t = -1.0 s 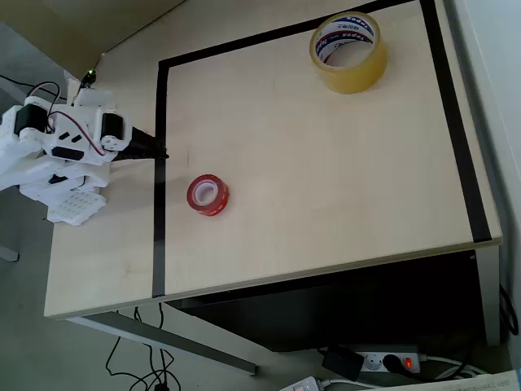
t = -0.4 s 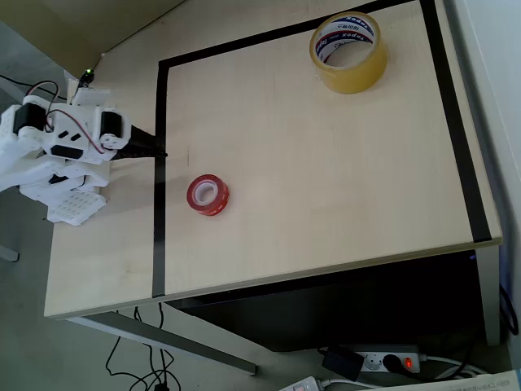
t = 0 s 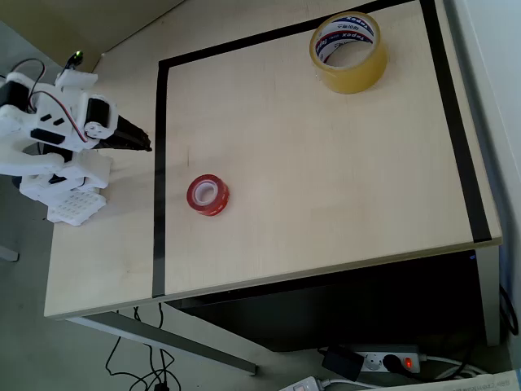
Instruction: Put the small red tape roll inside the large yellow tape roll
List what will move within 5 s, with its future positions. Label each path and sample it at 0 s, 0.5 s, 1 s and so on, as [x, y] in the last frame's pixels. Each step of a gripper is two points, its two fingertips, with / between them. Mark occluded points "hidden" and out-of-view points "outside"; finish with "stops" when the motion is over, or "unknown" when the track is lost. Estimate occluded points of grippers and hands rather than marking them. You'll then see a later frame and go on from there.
small red tape roll: [208, 195] [208, 195] [208, 195] [208, 195] [207, 195] [203, 200] [218, 171] [262, 68] [298, 7] [318, 20] [330, 34]
gripper: [151, 145]/[151, 145] [164, 189]/[164, 189] [171, 188]/[197, 178] [163, 198]/[198, 189] [168, 202]/[208, 192] [188, 210]/[194, 208] [206, 196]/[211, 193] [260, 91]/[264, 84] [302, 29]/[304, 20] [321, 42]/[323, 34] [322, 64]/[329, 45]

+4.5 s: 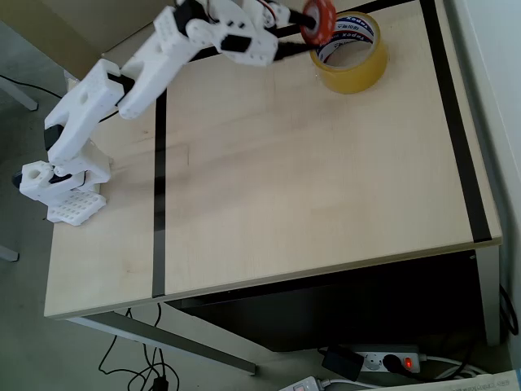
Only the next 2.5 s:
small red tape roll: [318, 20] [330, 34] [342, 48] [352, 59] stops
gripper: [321, 42]/[323, 34] [322, 64]/[329, 45] [281, 101]/[281, 101] [203, 75]/[203, 75] [165, 96]/[165, 96] [170, 143]/[170, 143]

